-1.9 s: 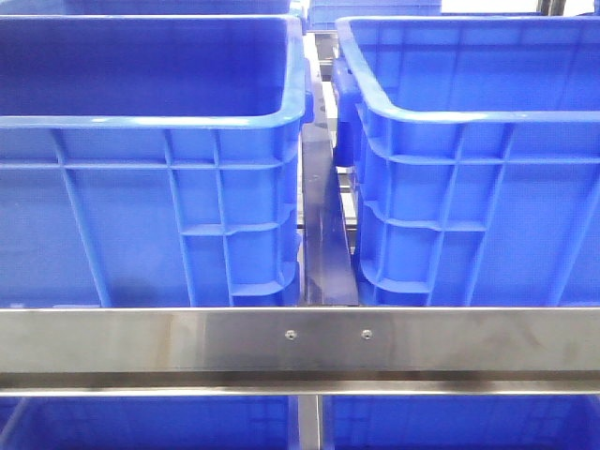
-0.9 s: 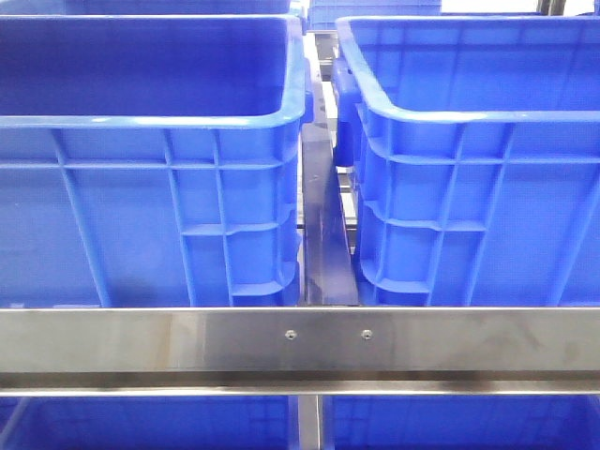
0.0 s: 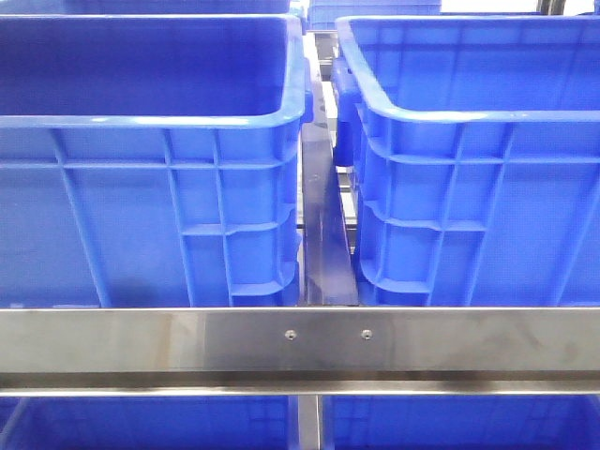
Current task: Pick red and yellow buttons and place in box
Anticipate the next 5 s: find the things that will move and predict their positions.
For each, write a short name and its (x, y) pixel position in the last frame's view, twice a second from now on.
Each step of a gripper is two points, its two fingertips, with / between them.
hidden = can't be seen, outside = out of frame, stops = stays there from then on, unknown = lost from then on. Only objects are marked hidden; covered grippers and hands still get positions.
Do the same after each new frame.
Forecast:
left gripper: outside outside outside (112, 110)/(183, 111) (112, 171)/(182, 171) (116, 188)/(186, 188) (123, 190)/(183, 190) (139, 201)/(171, 201) (129, 99)/(163, 94) outside outside

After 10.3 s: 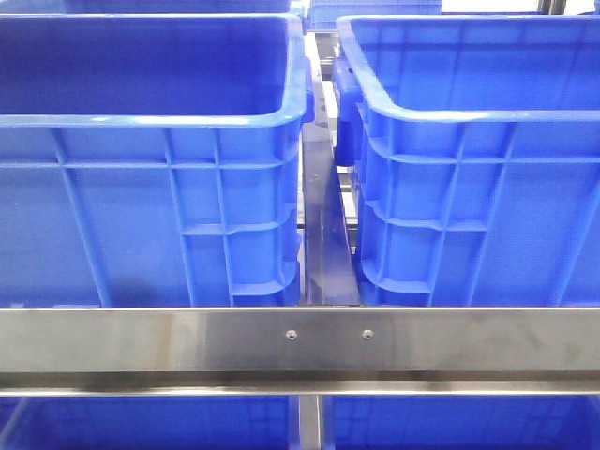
red push button: hidden hidden hidden (488, 94) hidden (488, 126) stops
right gripper: outside outside outside (468, 114)/(502, 112) (460, 133)/(510, 131) (474, 95)/(542, 91) outside outside outside outside outside

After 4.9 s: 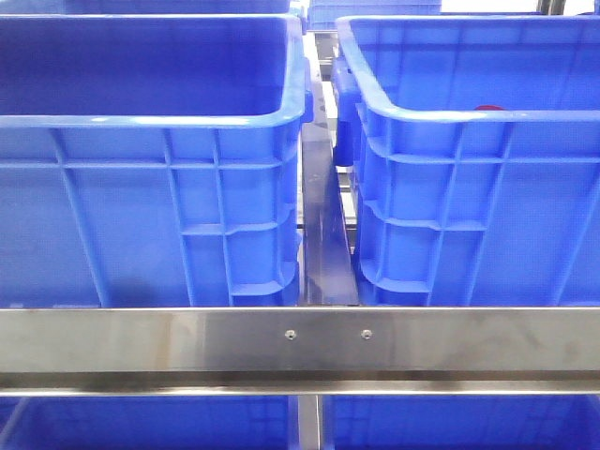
left gripper: outside outside (0, 77)/(21, 76) (0, 137)/(15, 137) (0, 171)/(20, 171) (0, 199)/(20, 199) (0, 155)/(10, 154) (0, 90)/(11, 86) outside outside outside

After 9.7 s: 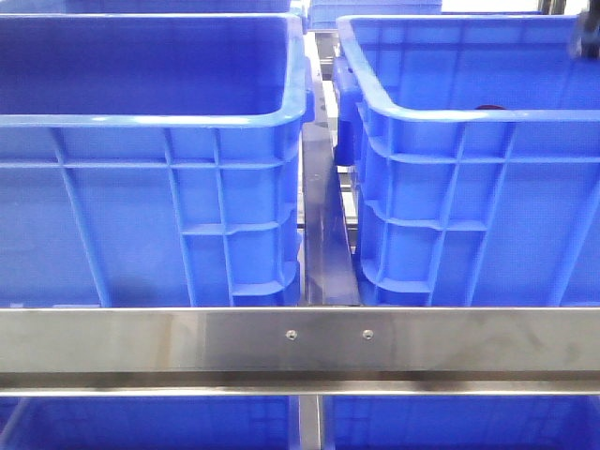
yellow push button: (588, 36) (580, 84) (575, 94) (574, 105) hidden hidden hidden hidden hidden hidden hidden
right gripper: (582, 21)/(598, 21) (562, 69)/(596, 71) (555, 85)/(590, 86) (553, 99)/(588, 100) (552, 107)/(588, 108) (547, 116)/(586, 117) (554, 90)/(595, 90) outside outside outside outside

